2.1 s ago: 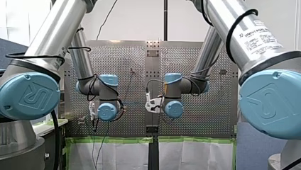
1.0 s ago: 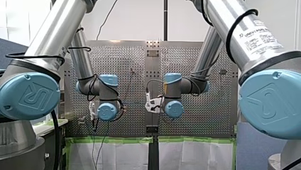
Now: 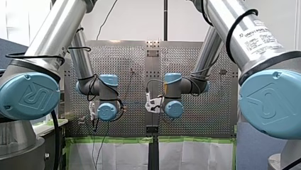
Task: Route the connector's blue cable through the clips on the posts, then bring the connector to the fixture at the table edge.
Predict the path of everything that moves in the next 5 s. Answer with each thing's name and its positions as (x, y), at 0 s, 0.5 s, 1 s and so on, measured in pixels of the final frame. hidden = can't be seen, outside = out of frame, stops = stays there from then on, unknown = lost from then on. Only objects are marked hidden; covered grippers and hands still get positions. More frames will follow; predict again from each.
blue cable with connector: (108, 129) (108, 129) (108, 129) (108, 129) (107, 131) (107, 131) (109, 124) (111, 117) (111, 108) (107, 103) (105, 101)
robot's left gripper: (118, 104) (118, 104) (118, 104) (118, 107) (117, 108) (117, 108) (122, 105) (124, 89) (121, 78) (120, 73) (119, 71)
robot's right gripper: (161, 100) (161, 100) (161, 100) (163, 106) (163, 114) (163, 114) (164, 108) (163, 95) (165, 77) (170, 65) (171, 71)

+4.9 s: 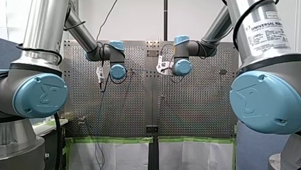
blue cable with connector: (104, 101) (106, 101) (107, 101) (109, 101) (112, 101) stops

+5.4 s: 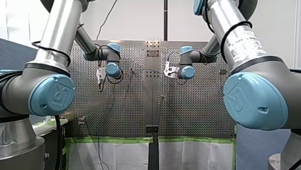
robot's left gripper: (118, 75) (122, 74) (123, 72) (127, 68) (127, 68) (128, 68) (132, 67) (141, 69) (149, 68) (145, 69) (140, 69)

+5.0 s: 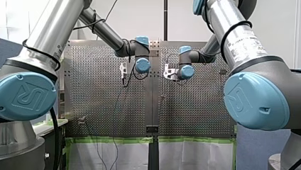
blue cable with connector: (117, 101) (117, 101) (117, 101) (117, 101) (117, 101) (117, 101) (116, 102) (114, 104) (113, 105) (114, 107) (114, 109)
robot's left gripper: (140, 69) (143, 71) (141, 70) (141, 71) (140, 71) (140, 71) (140, 75) (140, 82) (144, 85) (146, 93) (148, 94)
robot's right gripper: (174, 77) (174, 77) (174, 77) (174, 77) (174, 77) (174, 77) (175, 79) (177, 84) (177, 81) (174, 84) (174, 90)

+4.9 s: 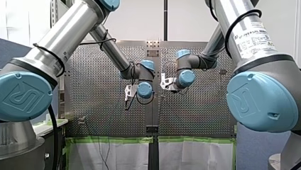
blue cable with connector: (114, 108) (115, 110) (117, 111) (117, 112) (118, 112) (119, 112) (119, 112) (120, 112) (120, 112) stops
robot's left gripper: (147, 94) (149, 98) (150, 102) (153, 99) (156, 100) (156, 99) (157, 98) (156, 99) (155, 97) stops
robot's right gripper: (173, 89) (176, 92) (179, 93) (183, 98) (185, 96) (187, 95) (190, 94) stops

